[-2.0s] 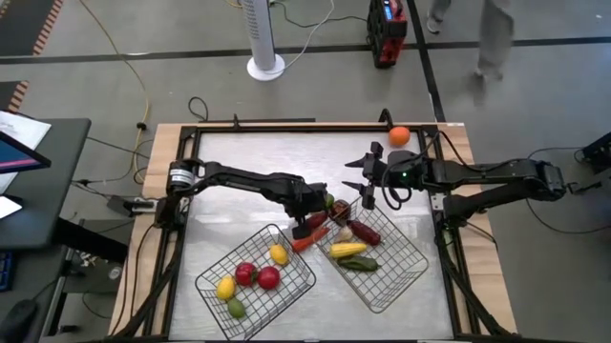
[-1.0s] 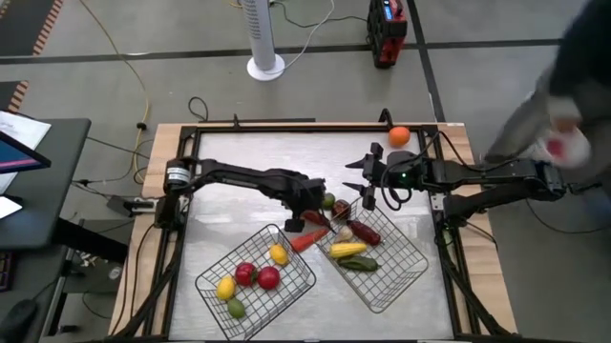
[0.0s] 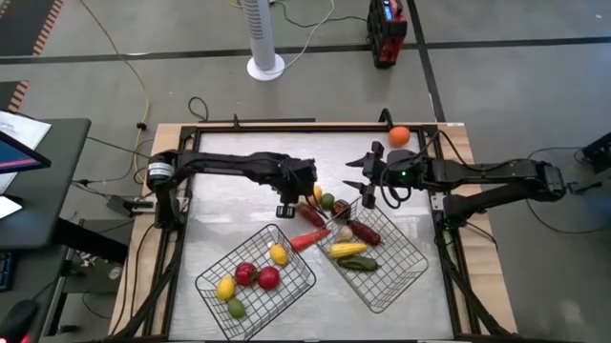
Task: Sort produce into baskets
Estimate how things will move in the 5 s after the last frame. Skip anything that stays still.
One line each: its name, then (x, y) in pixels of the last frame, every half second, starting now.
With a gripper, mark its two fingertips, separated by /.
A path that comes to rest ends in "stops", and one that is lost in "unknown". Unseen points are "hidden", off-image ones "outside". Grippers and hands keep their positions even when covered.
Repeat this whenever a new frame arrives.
reddish-brown sweet potato: (310, 214) (315, 222) (316, 217) (316, 214) hidden hidden (337, 215) (351, 238) (351, 252) stops
yellow-orange mango: (314, 193) hidden (321, 182) (324, 186) (324, 183) (325, 185) (325, 185) (324, 185) hidden (326, 183) (326, 182)
robot's left gripper: (298, 193)/(297, 197) (305, 201)/(300, 216) (305, 203)/(300, 218) (306, 206)/(302, 215) (299, 187)/(296, 195) (302, 179)/(300, 188) (334, 217)/(332, 226) (348, 221)/(345, 234) (339, 196)/(336, 217) (326, 171)/(328, 187) (323, 170)/(328, 186)
robot's right gripper: (343, 182)/(347, 164) (343, 180)/(347, 163) (343, 180)/(347, 163) (344, 181)/(347, 163) (344, 181)/(347, 163) (364, 170)/(370, 154) (367, 163)/(375, 147) (368, 163)/(376, 147) (368, 163)/(375, 148) (366, 163)/(374, 147) (355, 164)/(361, 148)

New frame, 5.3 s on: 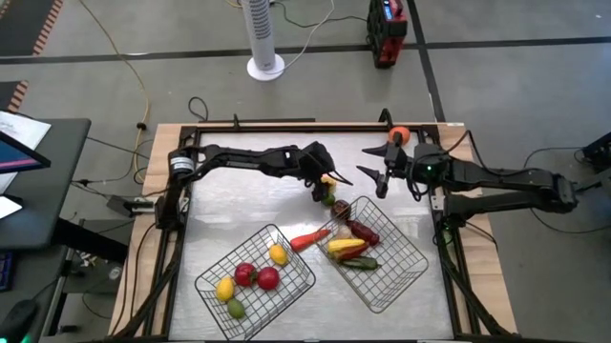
yellow-orange mango: (326, 182) (325, 184) (324, 181) (320, 197) (296, 248) (291, 267) (292, 276) (292, 283) stops
carrot: (309, 239) (309, 239) (309, 239) (309, 239) (309, 239) (310, 239) (311, 238) (311, 238) (311, 238) (310, 235) (309, 220)
robot's left gripper: (329, 169)/(333, 185) (326, 178)/(329, 193) (325, 172)/(327, 185) (326, 181)/(326, 195) (304, 249)/(295, 263) (283, 249)/(281, 269) (287, 220)/(289, 243) (296, 216)/(300, 236) (304, 227)/(307, 246) (305, 227)/(308, 245) (303, 211)/(303, 229)

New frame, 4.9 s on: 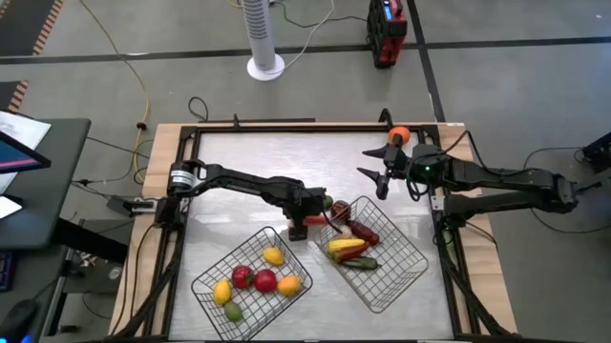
carrot: (309, 220) (309, 217) (320, 217) (343, 222) (359, 228) (362, 233) (363, 234) (367, 236) stops
round green lime: (326, 203) (326, 203) hidden hidden hidden hidden (326, 203) hidden hidden hidden (277, 197)
robot's left gripper: (302, 211)/(303, 230) (303, 211)/(303, 220) (295, 191)/(294, 201) (328, 206)/(328, 217) (349, 222)/(348, 236) (331, 183)/(332, 202) (325, 182)/(330, 199) (328, 193)/(332, 208) (323, 185)/(326, 198) (308, 186)/(311, 199) (308, 183)/(312, 196)
robot's right gripper: (357, 168)/(363, 152) (357, 169)/(363, 153) (358, 169)/(364, 153) (367, 162)/(375, 146) (378, 161)/(386, 145) (377, 164)/(384, 148) (376, 165)/(383, 149) (376, 166)/(383, 150) (376, 167)/(383, 150) (375, 167)/(382, 151) (369, 168)/(376, 152)

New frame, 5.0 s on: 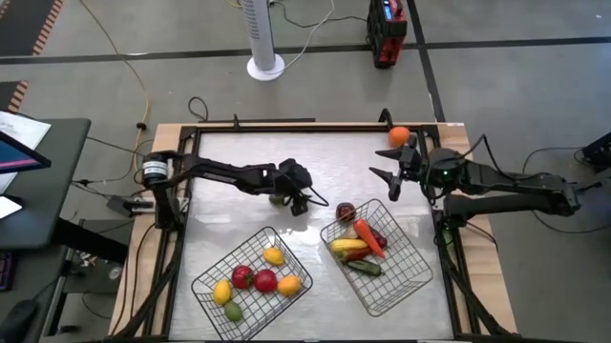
round green lime: (277, 197) (285, 196) (293, 195) (303, 188) (310, 187) (305, 197) (300, 206) (291, 222) (267, 259) (261, 261) (261, 256)
robot's left gripper: (308, 183)/(312, 196) (291, 178)/(298, 196) (289, 187)/(295, 206) (295, 181)/(302, 200) (309, 180)/(315, 199) (312, 178)/(318, 193) (315, 174)/(319, 184) (297, 224)/(291, 235) (276, 252)/(272, 266) (278, 238)/(276, 256) (293, 209)/(289, 228)

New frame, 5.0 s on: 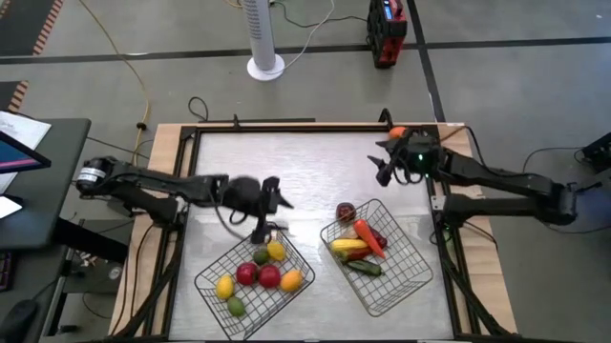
orange: (399, 136) hidden hidden hidden hidden (364, 202) (368, 203) (357, 198) (334, 186) (338, 179) (334, 182)
robot's left gripper: (293, 209)/(289, 228) (297, 143)/(302, 162) (296, 142)/(302, 161) (295, 144)/(301, 162) (291, 152)/(296, 171) (304, 172)/(305, 190) (319, 176)/(319, 193) (322, 179)/(321, 196) (326, 178)/(325, 195) (321, 171)/(323, 187) (322, 177)/(323, 193)
robot's right gripper: (367, 156)/(376, 143) (379, 135)/(390, 127) (392, 132)/(405, 128) (368, 146)/(377, 142) (358, 166)/(365, 157) (372, 184)/(380, 175) (385, 200)/(390, 188) (366, 201)/(367, 190) (361, 193)/(363, 182) (352, 184)/(354, 173) (346, 188)/(347, 177)

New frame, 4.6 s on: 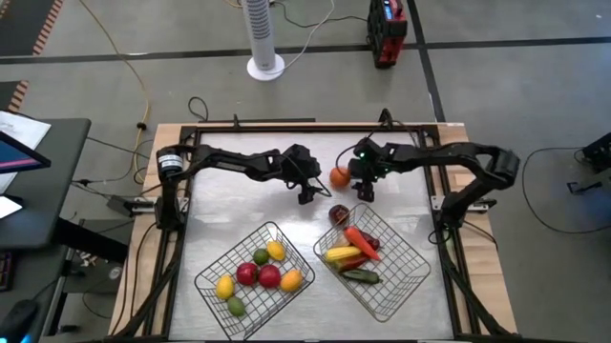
orange: (340, 177) (332, 183) (329, 183) (327, 180) (324, 186) (311, 211) (289, 239) (272, 262) (267, 276) stops
red pomegranate: (269, 276) (269, 276) (269, 276) (269, 276) (269, 276) (269, 276) (269, 276) (264, 288) (256, 305) stops
robot's left gripper: (321, 173)/(323, 189) (321, 174)/(323, 190) (323, 178)/(324, 196) (323, 177)/(324, 194) (322, 170)/(323, 189) (310, 199)/(307, 221) (290, 233)/(287, 256) (260, 240)/(260, 262) (268, 217)/(270, 239) (300, 182)/(303, 203) (324, 185)/(325, 203)
robot's right gripper: (352, 188)/(353, 177) (345, 187)/(346, 176) (337, 193)/(337, 178) (333, 191)/(333, 176) (333, 187)/(332, 170) (321, 223)/(317, 203) (297, 253)/(291, 232) (290, 264)/(283, 244) (313, 229)/(307, 209) (340, 196)/(340, 179) (355, 189)/(355, 174)

